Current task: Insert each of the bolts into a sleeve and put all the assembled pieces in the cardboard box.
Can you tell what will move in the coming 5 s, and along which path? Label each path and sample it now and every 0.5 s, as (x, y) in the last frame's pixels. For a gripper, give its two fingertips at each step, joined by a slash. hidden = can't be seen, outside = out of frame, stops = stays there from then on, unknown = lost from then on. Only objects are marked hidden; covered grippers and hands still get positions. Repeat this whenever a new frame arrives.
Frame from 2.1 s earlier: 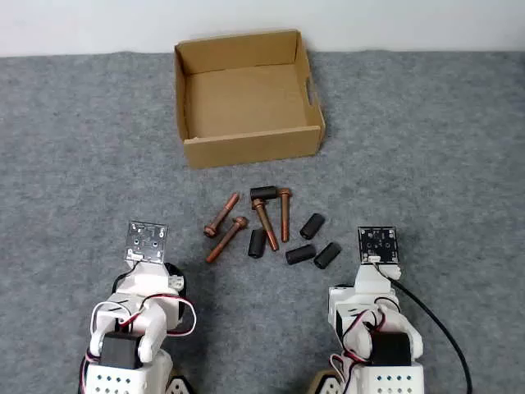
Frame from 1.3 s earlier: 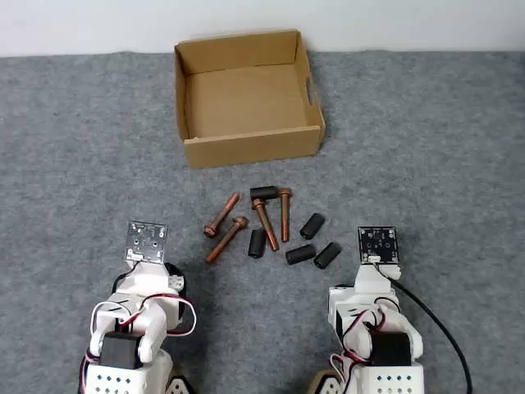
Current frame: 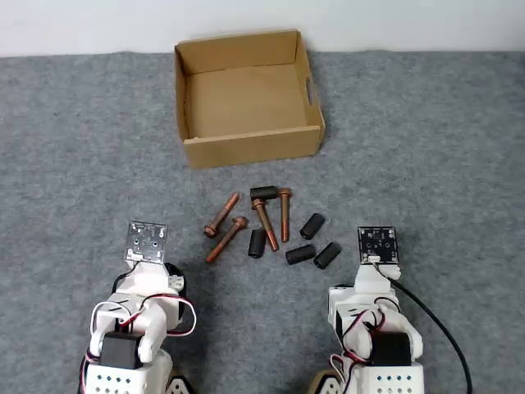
left gripper: (162, 265)/(167, 265) (162, 265)/(167, 265) (162, 265)/(167, 265) (162, 265)/(167, 265) (162, 265)/(167, 265) (162, 265)/(167, 265) (162, 265)/(167, 265) (162, 265)/(167, 265) (162, 265)/(167, 265) (166, 255)/(172, 255) (182, 243)/(194, 247)
right gripper: (344, 288)/(350, 288) (336, 272)/(344, 272) (340, 249)/(348, 250) (322, 256)/(338, 263) (312, 252)/(336, 263) (309, 245)/(332, 259) (318, 247)/(331, 259) (332, 243)/(346, 254) (350, 257)/(365, 264) (357, 267)/(374, 273) (357, 270)/(374, 275)

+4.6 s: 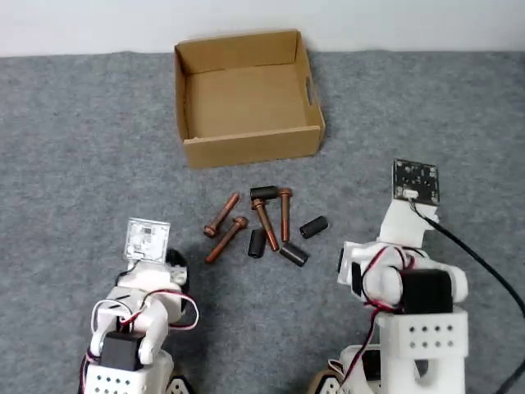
black sleeve: hidden hidden hidden hidden hidden hidden hidden (367, 266) (364, 261) (333, 251) (295, 240)
copper bolt: (227, 239) (227, 239) (227, 239) (227, 239) (227, 239) (228, 239) (228, 226) (215, 217) (206, 215) (212, 215) (221, 217)
left gripper: (167, 252)/(173, 252) (186, 241)/(199, 246) (205, 230)/(224, 240) (221, 228)/(239, 241) (225, 230)/(240, 244) (225, 228)/(238, 241) (229, 215)/(240, 222) (215, 202)/(227, 209) (202, 203)/(219, 207) (203, 204)/(221, 207) (206, 206)/(226, 208)
right gripper: (358, 269)/(375, 274) (357, 270)/(374, 275) (356, 271)/(373, 276) (355, 272)/(372, 276) (355, 272)/(372, 276) (355, 272)/(372, 276) (356, 270)/(373, 273) (357, 266)/(375, 268) (353, 262)/(374, 262) (323, 254)/(343, 249) (286, 245)/(305, 235)

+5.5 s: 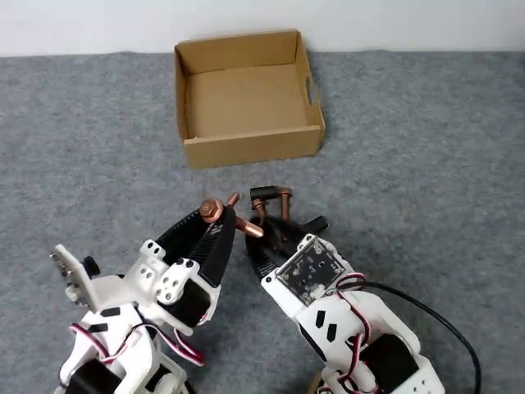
black sleeve: (257, 228) (257, 227) (258, 230) (251, 235) (249, 242) (285, 232) (326, 229) hidden hidden hidden hidden
copper bolt: (230, 219) (216, 208) (232, 214) (240, 225) (247, 238) (285, 227) (327, 225) (338, 183) (318, 131) (290, 95) hidden
left gripper: (208, 209)/(230, 209) (195, 198)/(216, 195) (210, 203)/(231, 202) (224, 212)/(244, 216) (233, 229)/(258, 241) (207, 231)/(220, 237) (174, 243)/(180, 245) (162, 253)/(168, 254) stops
right gripper: (249, 236)/(267, 222) (249, 234)/(267, 219) (250, 236)/(268, 221) (244, 242)/(261, 223) (242, 248)/(257, 227) (275, 236)/(294, 219) (314, 230)/(337, 223) (325, 187)/(348, 185) (307, 137)/(327, 134) (282, 100)/(299, 98) (282, 114)/(300, 111)

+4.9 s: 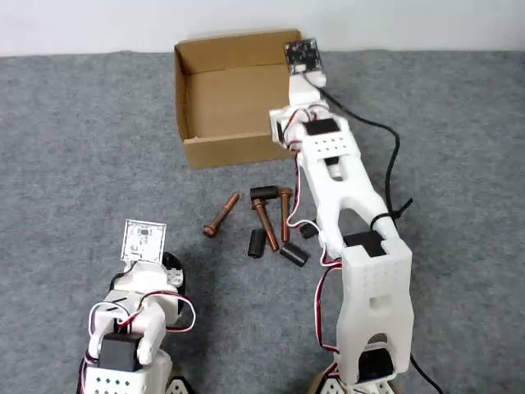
black sleeve: (313, 227) (313, 227) (313, 227) (313, 227) (313, 227) (313, 227) hidden hidden hidden hidden (376, 268)
left gripper: (162, 254)/(168, 254) (161, 254)/(167, 254) (153, 251)/(158, 251) (153, 251)/(158, 251) (153, 251)/(158, 251) (153, 251)/(158, 251) (153, 251)/(158, 251) (153, 251)/(158, 251) (171, 247)/(185, 247) (195, 242)/(218, 242) (218, 237)/(252, 237)
right gripper: (281, 112)/(299, 109) (285, 122)/(307, 120) (294, 180)/(316, 177) (296, 202)/(319, 203) (299, 220)/(326, 224) (304, 223)/(322, 227) (308, 216)/(324, 220) (327, 222)/(343, 226) (339, 234)/(357, 239) (350, 247)/(369, 253) (360, 260)/(381, 268)

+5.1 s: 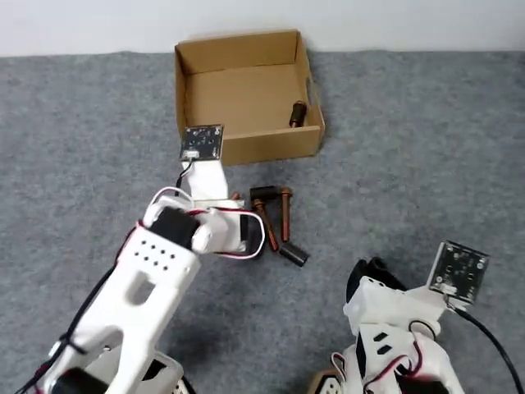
black sleeve: (376, 268) (376, 268) (376, 268) (376, 268) (372, 268) (355, 267) (316, 266) (279, 265) (268, 264) stops
copper bolt: (266, 224) (266, 224) (266, 224) (264, 224) (255, 220) (246, 202) (229, 203) (219, 208) (240, 219) (251, 225) (252, 231)
black sleeve: (257, 243) (257, 243) (257, 243) (252, 244) (231, 250) (228, 250) (228, 250) (228, 250) hidden hidden hidden
left gripper: (223, 236)/(258, 236) (238, 218)/(270, 218) (248, 212)/(273, 211) (251, 213)/(268, 213) (249, 207)/(261, 207) (238, 187)/(253, 187) (216, 189)/(233, 189) (201, 195)/(221, 195) (223, 205)/(242, 207) (234, 212)/(254, 215) (233, 219)/(255, 221)
right gripper: (363, 263)/(384, 271) (363, 263)/(384, 271) (363, 263)/(384, 271) (362, 263)/(384, 271) (359, 264)/(381, 272) (340, 266)/(363, 269) (304, 268)/(325, 262) (269, 271)/(288, 256) (257, 270)/(276, 252) stops

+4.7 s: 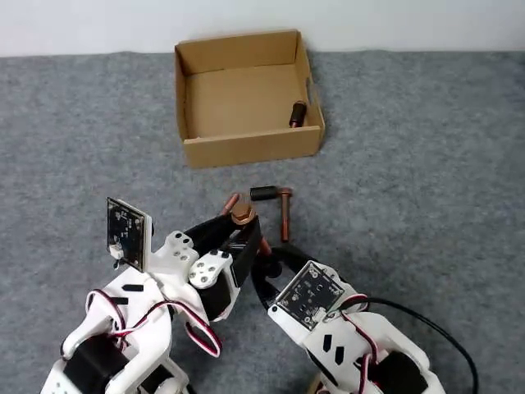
black sleeve: (268, 263) (268, 263) (268, 263) (268, 260) (264, 263) (288, 249) (328, 237) (330, 193) (309, 115) (287, 87) hidden
copper bolt: (253, 229) (251, 232) (249, 234) (251, 237) (260, 256) (287, 244) (328, 232) (330, 188) (309, 112) (287, 84) hidden
left gripper: (235, 217)/(256, 219) (232, 220)/(254, 222) (231, 223)/(252, 225) (233, 231)/(254, 233) (240, 244)/(267, 261) (181, 223)/(210, 232) (129, 237)/(141, 238) (130, 247)/(137, 247) (139, 244)/(145, 245) stops
right gripper: (256, 268)/(276, 251) (256, 268)/(276, 251) (256, 268)/(276, 251) (255, 266)/(273, 248) (254, 268)/(272, 247) (276, 250)/(298, 235) (314, 234)/(338, 233) (315, 191)/(342, 193) (294, 115)/(321, 115) (275, 85)/(298, 85) (274, 91)/(296, 89)

